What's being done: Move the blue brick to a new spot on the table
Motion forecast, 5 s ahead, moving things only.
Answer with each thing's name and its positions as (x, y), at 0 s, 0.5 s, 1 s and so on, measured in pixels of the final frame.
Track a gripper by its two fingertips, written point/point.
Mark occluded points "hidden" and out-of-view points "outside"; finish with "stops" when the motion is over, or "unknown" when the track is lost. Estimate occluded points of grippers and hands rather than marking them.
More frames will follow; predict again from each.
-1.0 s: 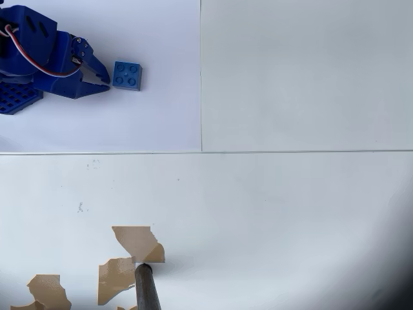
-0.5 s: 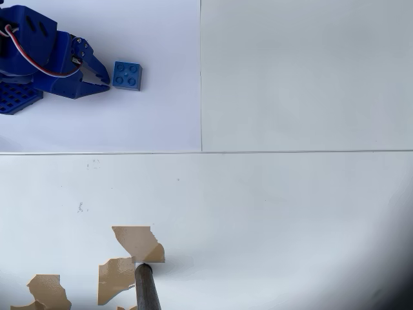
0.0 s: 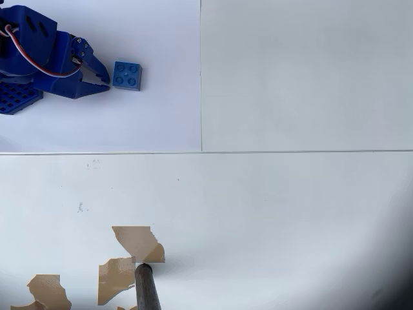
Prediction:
blue toy brick: (127, 76) (127, 76) (127, 76) (127, 76) (127, 77) (127, 83) hidden hidden hidden (238, 70) (238, 70)
gripper: (109, 86)/(109, 86) (109, 86)/(109, 86) (106, 88)/(106, 88) (108, 83)/(114, 60) (123, 98)/(131, 69) (127, 94)/(132, 78) (189, 90)/(195, 73) (239, 80)/(246, 62) (239, 81)/(247, 63) (224, 81)/(236, 48) (116, 40)/(118, 28)

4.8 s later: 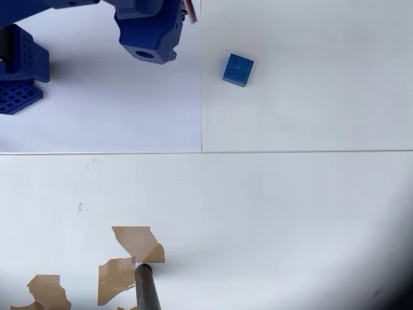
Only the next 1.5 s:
gripper: (171, 51)/(177, 27) (88, 58)/(88, 58) (97, 65)/(97, 65) (106, 67)/(106, 66)

